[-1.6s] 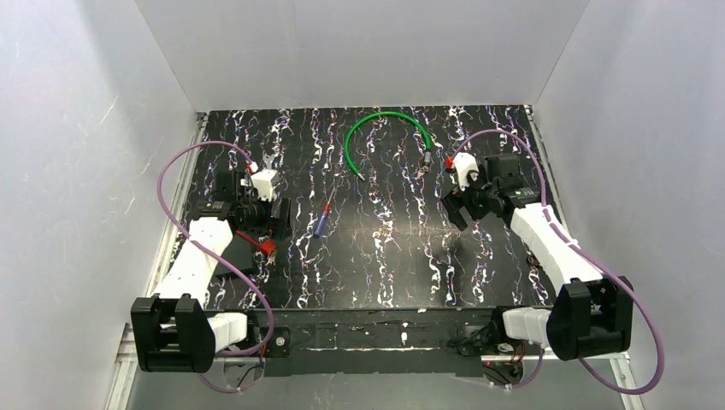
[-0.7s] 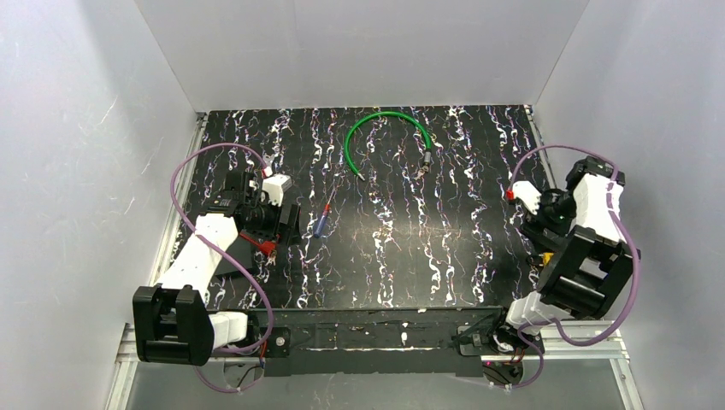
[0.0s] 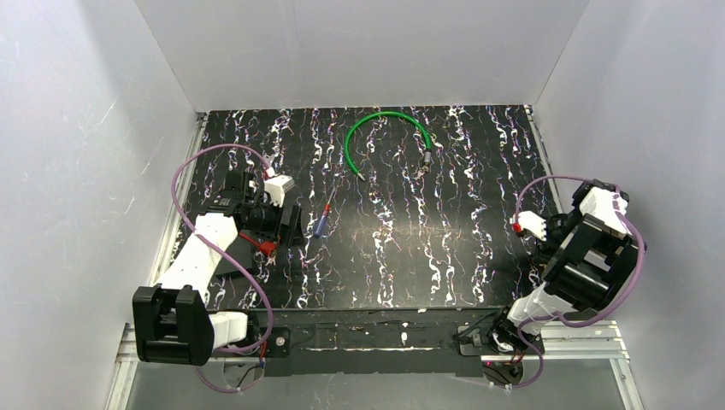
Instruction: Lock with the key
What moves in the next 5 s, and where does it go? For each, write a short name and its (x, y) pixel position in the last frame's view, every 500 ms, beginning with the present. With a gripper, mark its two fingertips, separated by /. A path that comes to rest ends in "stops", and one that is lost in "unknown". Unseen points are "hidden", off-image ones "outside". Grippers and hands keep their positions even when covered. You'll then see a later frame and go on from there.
yellow padlock: hidden hidden hidden hidden (426, 204) (385, 217) (370, 224) (368, 227) (367, 226) (368, 221) (369, 216)
left gripper: (302, 243)/(285, 243) (302, 243)/(285, 243) (304, 241)/(288, 240) (310, 233)/(298, 231) (317, 225)/(309, 222) (334, 217)/(328, 212) (349, 222)/(344, 216) (357, 229)/(353, 224) (358, 229)/(354, 223) (357, 225)/(354, 219) (356, 221)/(354, 215)
right gripper: (539, 264)/(547, 254) (539, 265)/(546, 254) (524, 258)/(530, 247) (475, 235)/(480, 222) (428, 217)/(431, 203) (387, 228)/(390, 215) (371, 235)/(375, 222) (369, 239)/(373, 225) (371, 239)/(373, 222) (375, 238)/(373, 214) (380, 236)/(374, 206)

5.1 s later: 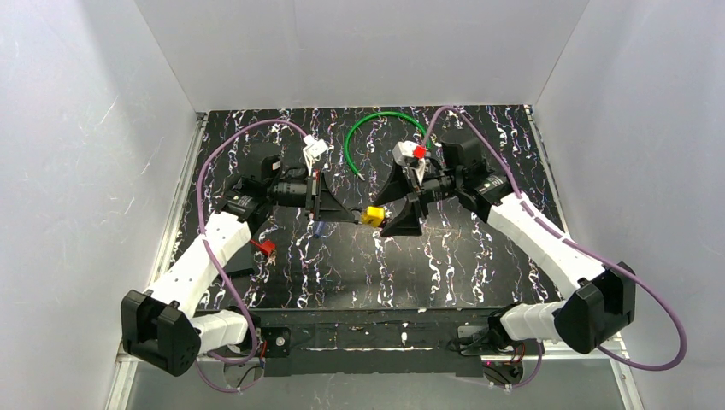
right gripper: (381, 236)/(374, 204) (374, 228)/(374, 202) (369, 224)/(375, 202) (369, 227)/(374, 205) (368, 231)/(373, 209) (369, 232)/(373, 210) (370, 233)/(374, 211) (371, 233)/(374, 209) (373, 233)/(374, 206) (374, 232)/(374, 203) (369, 228)/(369, 199)

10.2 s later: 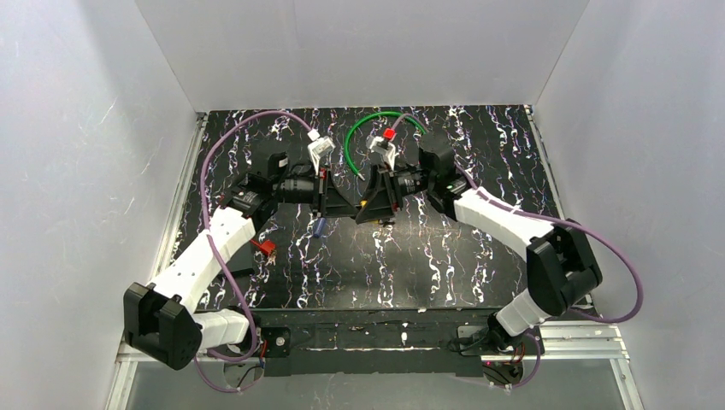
yellow padlock: (364, 210) (354, 207) (353, 210) (353, 212) (353, 214) (352, 209) (350, 217) (350, 218) (350, 219) (353, 224) (356, 235)
small silver keys: hidden (377, 212) (377, 214) (374, 216) (374, 217) (401, 213) (466, 234) (482, 248) stops
left gripper: (358, 214)/(356, 210) (345, 210)/(344, 205) (345, 214)/(344, 209) (346, 215)/(344, 211) (346, 216)/(344, 212) (344, 212)/(343, 207) (342, 220)/(341, 215) (342, 220)/(341, 215) (342, 221)/(341, 217) (344, 225)/(343, 221) (347, 235)/(346, 230)
right gripper: (356, 222)/(362, 202) (386, 210)/(383, 193) (376, 223)/(375, 205) (371, 228)/(371, 212) (371, 223)/(371, 215) (401, 210)/(400, 205) (462, 230)/(461, 226) (480, 242)/(477, 237) (479, 241)/(471, 229) (464, 227)/(442, 211) (411, 241)/(410, 202)

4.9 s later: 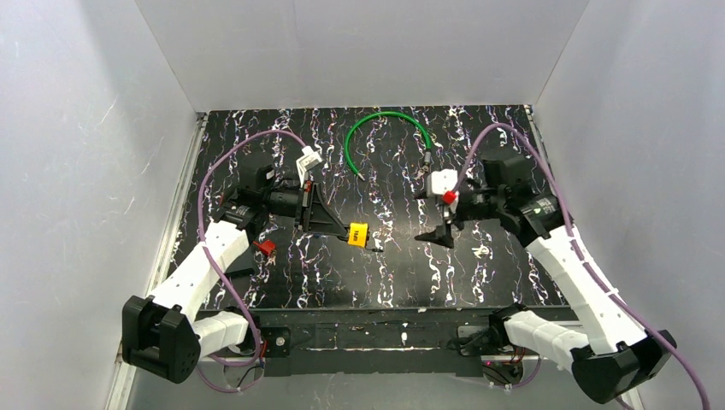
yellow padlock: (356, 234) (357, 236) (359, 238) (361, 240) (364, 242) (365, 244) (365, 245) (366, 246) (367, 247) (367, 248) (371, 255)
left gripper: (347, 234)/(346, 230) (348, 237)/(347, 232) (351, 239)/(350, 235) (353, 241)/(352, 236) (356, 242)/(354, 237) (357, 243)/(356, 238) (357, 244)/(356, 240) (358, 246)/(357, 242) (358, 247)/(357, 242) (359, 248)/(357, 243) (363, 254)/(363, 250)
right gripper: (416, 238)/(415, 197) (390, 251)/(391, 220) (379, 251)/(382, 231) (379, 250)/(381, 235) (379, 248)/(381, 239) (379, 251)/(381, 242) (379, 252)/(381, 243) (379, 253)/(381, 245) (379, 253)/(381, 246) (380, 253)/(381, 246) (372, 244)/(371, 238)

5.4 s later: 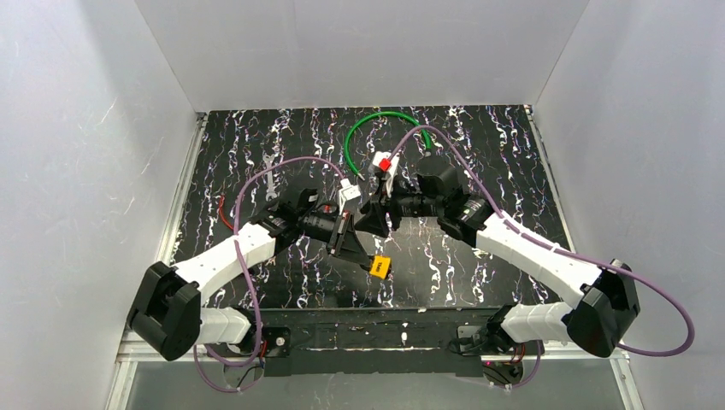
yellow padlock: (377, 266) (368, 251) (361, 240) (364, 238) (362, 234) (369, 233) (407, 238) (446, 243) (459, 239) (463, 243) (464, 248)
left gripper: (370, 265)/(370, 259) (362, 252)/(361, 247) (354, 241)/(353, 236) (358, 239)/(357, 234) (358, 235)/(357, 230) (358, 233)/(356, 229) (356, 234)/(352, 229) (354, 235)/(347, 229) stops
right gripper: (357, 230)/(356, 224) (377, 231)/(375, 226) (395, 236)/(395, 227) (375, 248)/(378, 229) (364, 250)/(364, 229) (369, 242)/(371, 230) (406, 247)/(411, 237) (443, 252)/(452, 244) (456, 246)/(465, 238) (459, 250)/(470, 241) (460, 255)/(471, 246)

